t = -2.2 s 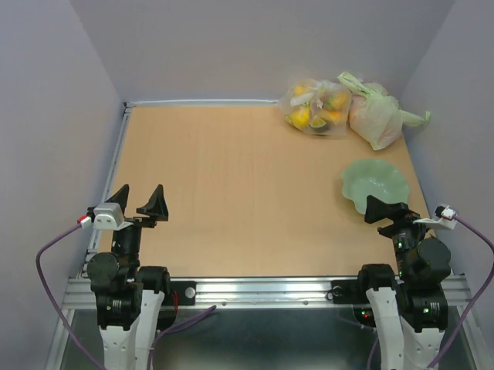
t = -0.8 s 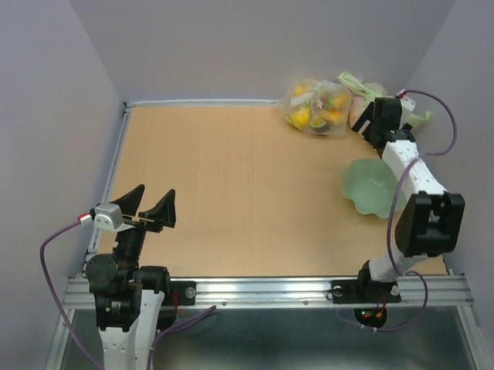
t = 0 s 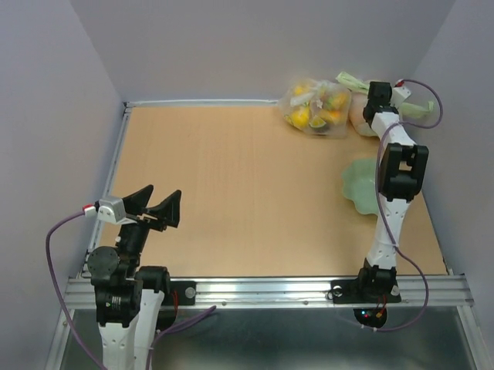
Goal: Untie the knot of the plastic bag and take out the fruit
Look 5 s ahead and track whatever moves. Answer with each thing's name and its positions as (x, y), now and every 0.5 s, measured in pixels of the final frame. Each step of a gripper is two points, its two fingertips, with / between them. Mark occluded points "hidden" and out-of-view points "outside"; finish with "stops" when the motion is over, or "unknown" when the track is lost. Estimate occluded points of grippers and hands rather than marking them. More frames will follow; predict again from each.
light green plastic bag: (376, 110) (389, 72) (307, 121) (235, 213) (238, 214) (238, 215) (240, 216) (242, 217) (242, 216) (245, 212) (250, 209)
orange: hidden hidden hidden (243, 231) (244, 235) (245, 236) (248, 234) (249, 233) (250, 232) (253, 228) (259, 224)
robot's left gripper: (152, 184)/(178, 188) (154, 183)/(179, 186) (157, 182)/(182, 186) (162, 185)/(184, 186) (180, 186)/(196, 182) (203, 199)/(221, 195) (215, 201)/(236, 203) (220, 204)/(238, 208) (236, 208)/(236, 208) (220, 194)/(220, 194) (180, 184)/(180, 184)
robot's right gripper: (379, 120)/(379, 120) (402, 60)/(402, 60) (298, 98)/(298, 98) (256, 200)/(270, 197) (260, 180)/(276, 170) (239, 219)/(250, 208) (249, 213)/(249, 213) (253, 211)/(253, 211) (253, 208)/(253, 208) (264, 202)/(264, 202) (292, 203)/(293, 203)

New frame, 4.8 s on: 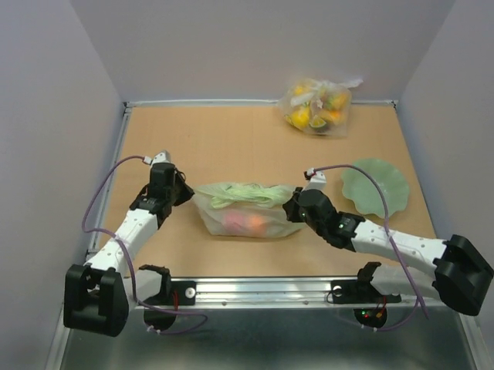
light green plastic bag: (248, 210) (254, 209) (258, 210) (261, 213) (262, 213) (261, 208) (234, 177) (241, 175) (236, 178) stops
orange: (256, 224) (262, 224) (265, 226) (265, 228) (265, 228) (263, 227) hidden hidden (251, 191) stops
red apple: (235, 222) (242, 222) (245, 224) (245, 228) (245, 228) (243, 226) (224, 200) (230, 191) (232, 195) (234, 198) (235, 199)
robot's left gripper: (190, 190)/(190, 190) (180, 165)/(188, 162) (210, 179)/(230, 176) (228, 195)/(249, 191) (234, 200)/(252, 195) (230, 190)/(230, 190) (178, 131)/(178, 131) (185, 152)/(185, 152) (190, 154)/(190, 154) (189, 161)/(189, 161) (187, 168)/(187, 168)
robot's right gripper: (286, 205)/(286, 205) (273, 198)/(289, 191) (268, 190)/(282, 177) (275, 197)/(275, 197) (276, 194)/(276, 194) (285, 187)/(285, 187) (293, 170)/(293, 170) (278, 191)/(296, 186) (251, 161)/(268, 148) (252, 158)/(268, 145) (253, 151)/(267, 140)

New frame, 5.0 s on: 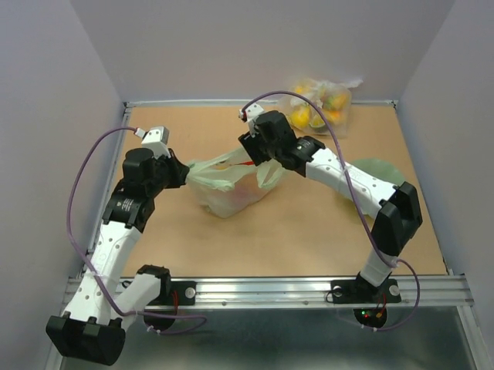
light green plastic bag: (234, 180) (233, 181) (239, 182) (240, 181) (250, 176) (251, 175) (248, 174) (245, 167) (247, 169) (252, 181) (252, 184)
robot's left gripper: (187, 168)/(187, 168) (181, 159)/(198, 160) (240, 158)/(259, 172) (233, 169)/(251, 185) (242, 186)/(258, 200) (255, 228)/(263, 235) (249, 221)/(264, 231) (249, 194)/(267, 201) (237, 199)/(257, 204) (221, 196)/(242, 193) (212, 203)/(221, 200)
robot's right gripper: (253, 151)/(267, 140) (254, 151)/(254, 151) (253, 152)/(253, 152) (255, 151)/(255, 151) (262, 144)/(262, 144) (277, 135)/(277, 135) (269, 130)/(287, 129) (276, 131)/(296, 130) (250, 180)/(266, 181) (271, 207)/(271, 207) (275, 216)/(275, 216)

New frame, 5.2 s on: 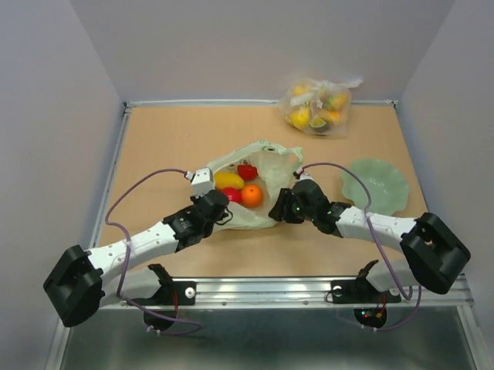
orange: (252, 196) (252, 196) (252, 197) (254, 198) (257, 197) (264, 181) hidden hidden (362, 187) (362, 187) hidden
robot's left gripper: (219, 202)/(219, 202) (219, 198)/(219, 198) (219, 213)/(219, 213) (220, 216)/(220, 216) (220, 216)/(220, 216) (219, 212)/(219, 212) (219, 211)/(219, 211) (219, 208)/(219, 208) (220, 209)/(220, 209) (220, 214)/(220, 214) (218, 221)/(218, 221)
robot's right gripper: (268, 214)/(279, 215) (250, 191)/(264, 186) (239, 189)/(254, 182) (239, 193)/(258, 184) (241, 197)/(260, 189) (243, 181)/(260, 171) (314, 153)/(339, 155) (365, 166)/(385, 177) (355, 178)/(377, 189) (331, 160)/(356, 164) (251, 190)/(269, 174)

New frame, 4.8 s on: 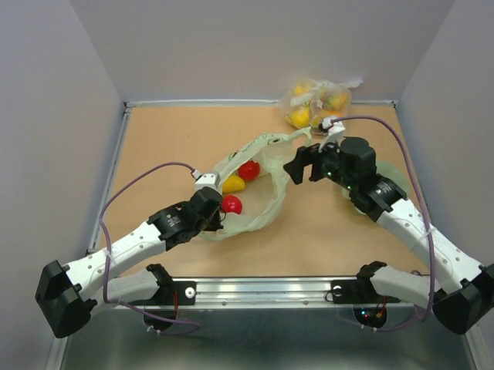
red apple: (231, 205) (229, 206) (230, 209) (235, 209) (252, 196) (305, 184) (372, 178) (380, 182) stops
robot's left gripper: (219, 218)/(219, 218) (217, 222)/(217, 222) (216, 223)/(216, 223) (216, 223)/(216, 223) (218, 219)/(218, 219) (216, 210)/(216, 210) stops
robot's right gripper: (284, 165)/(306, 156) (232, 208)/(249, 193) (220, 212)/(237, 200) (220, 216)/(235, 206) (235, 195)/(253, 184) (300, 172)/(324, 171) (368, 170)/(390, 182) (376, 175)/(395, 189) (376, 171)/(396, 187) (332, 155)/(356, 159) (246, 187)/(263, 172)

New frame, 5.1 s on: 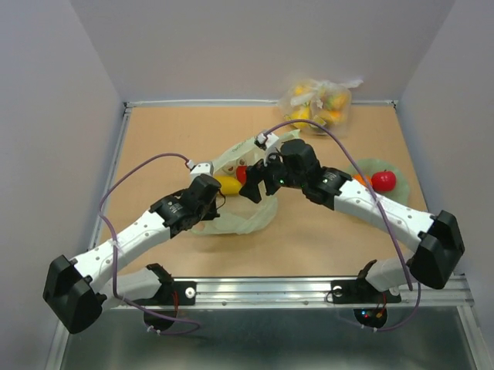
light green plastic bag: (246, 185) (262, 180) (255, 184) (254, 189) (253, 187) (252, 185) (247, 179) (243, 177) (246, 176) stops
orange: hidden hidden (229, 195) (227, 198) (228, 198) (227, 196) (239, 183) (277, 176) (340, 183) (371, 200) (374, 201)
yellow mango: (228, 185) hidden (248, 187) (245, 190) hidden hidden (238, 178) stops
red tomato-like fruit: (246, 174) (250, 171) (259, 170) hidden (258, 167) stops
robot's left gripper: (213, 209)/(213, 209) (240, 178)/(240, 178) (221, 222)/(221, 222) (218, 223)/(218, 223) (218, 220)/(218, 220) (218, 221)/(218, 221) (209, 208)/(209, 208) (203, 200)/(203, 200) (203, 195)/(203, 195) (206, 194)/(206, 194) (208, 195)/(208, 195)
robot's right gripper: (240, 190)/(256, 176) (247, 190)/(266, 179) (244, 197)/(261, 186) (227, 208)/(243, 194) (215, 205)/(230, 192) (211, 200)/(223, 190) (224, 192)/(237, 181) (273, 182)/(292, 177) (354, 177)/(373, 186) (366, 195)/(383, 207) (363, 189)/(386, 205)

